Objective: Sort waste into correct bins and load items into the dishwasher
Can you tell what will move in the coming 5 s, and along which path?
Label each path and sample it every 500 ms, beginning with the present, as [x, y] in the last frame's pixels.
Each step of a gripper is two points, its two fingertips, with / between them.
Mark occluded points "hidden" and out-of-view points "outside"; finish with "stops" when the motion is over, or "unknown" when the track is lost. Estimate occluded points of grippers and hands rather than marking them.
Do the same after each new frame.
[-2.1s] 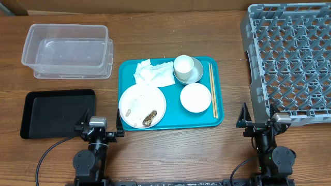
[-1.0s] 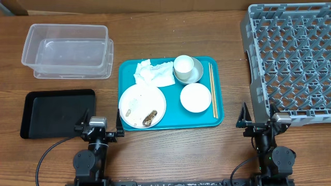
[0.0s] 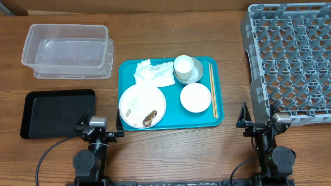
small white plate: [195, 98] [195, 98] [195, 98] [195, 98] [195, 98] [195, 98] [197, 95] [232, 75] [311, 52] hidden hidden
robot's right gripper: [243, 103]/[270, 103] [227, 117]/[231, 108] [237, 99]/[245, 100] [199, 85]/[226, 88] [177, 93]/[197, 92] [170, 101]/[184, 100] [182, 106]/[184, 106] [214, 55]/[214, 55] outside outside outside

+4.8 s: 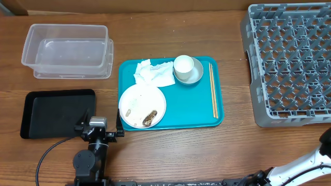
white cup: [184, 67] [184, 67] [184, 67] [184, 67] [184, 67] [184, 67] [184, 67] [184, 67] hidden [326, 5] hidden
robot's right gripper: outside outside outside outside outside [250, 13]/[260, 24] [177, 52]/[193, 51] [173, 65]/[182, 64] [177, 61]/[177, 61] outside outside

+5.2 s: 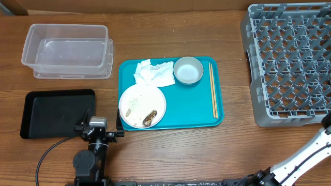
white cup: hidden [326, 24] hidden hidden hidden [330, 53] [330, 53] hidden [330, 53] stops
pale grey bowl: [188, 71] [188, 71] [188, 71] [188, 71] [188, 71] [188, 71] [188, 71] [188, 71] [188, 71] [190, 73] [213, 76]
robot's right gripper: outside outside outside outside outside outside [321, 14]/[323, 20] [218, 33]/[225, 36] [178, 60]/[187, 60] [176, 84]/[184, 83] [185, 79]/[185, 79]

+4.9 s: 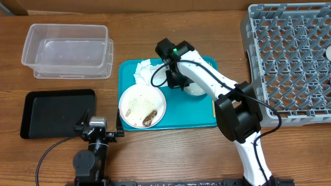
pale grey bowl: [195, 83] [281, 50] [323, 50] [322, 59] [318, 63] [317, 70] [318, 81] [317, 83] [317, 82] [317, 82] [318, 73]
robot's right gripper: [183, 85]/[184, 85] [253, 18]/[253, 18] outside [318, 44]/[318, 44] [318, 52]/[318, 52] outside outside [313, 48]/[320, 54] [310, 62]/[318, 69] [308, 70]/[309, 71] [323, 50]/[323, 50]

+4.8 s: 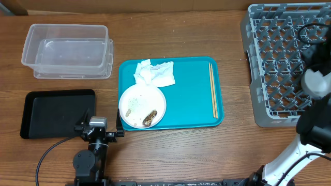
pale grey bowl: [317, 83] [320, 57] [317, 58] [316, 68] [319, 79] [319, 84] stops
robot's right gripper: [311, 66]/[311, 66] outside [321, 50]/[321, 50] [330, 61]/[330, 61] outside outside outside outside outside [270, 27]/[291, 42] [206, 77]/[216, 77]

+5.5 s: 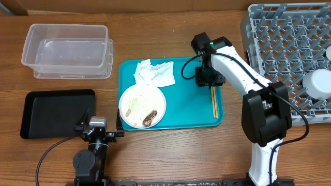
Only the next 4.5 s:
wooden chopstick: [212, 90] [212, 90] [212, 90] [212, 90] [212, 90] [212, 90] [212, 91] [210, 92] [208, 93] [259, 54]
robot's right gripper: [205, 86]/[214, 85] [203, 85]/[212, 84] [203, 86]/[212, 85] [203, 85]/[211, 84] [203, 84]/[211, 84] [206, 83]/[214, 83] [204, 83]/[212, 83] [204, 84]/[211, 84] [208, 85]/[208, 85] [268, 35]/[268, 35]

